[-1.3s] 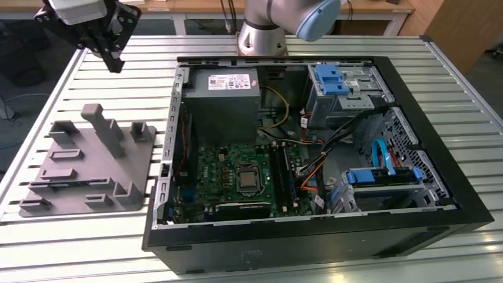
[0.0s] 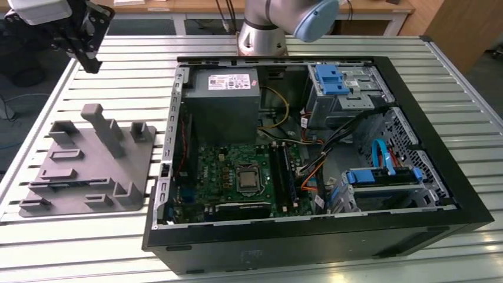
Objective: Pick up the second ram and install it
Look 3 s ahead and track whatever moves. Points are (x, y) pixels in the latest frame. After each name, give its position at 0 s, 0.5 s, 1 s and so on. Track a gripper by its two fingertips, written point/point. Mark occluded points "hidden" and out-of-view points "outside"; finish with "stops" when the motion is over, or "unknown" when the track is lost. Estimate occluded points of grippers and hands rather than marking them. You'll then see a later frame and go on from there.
gripper: (95, 77)/(95, 77) (86, 77)/(86, 77) (78, 78)/(78, 78) (70, 78)/(70, 78) (61, 79)/(61, 79) (53, 79)/(53, 79) (44, 80)/(44, 80)

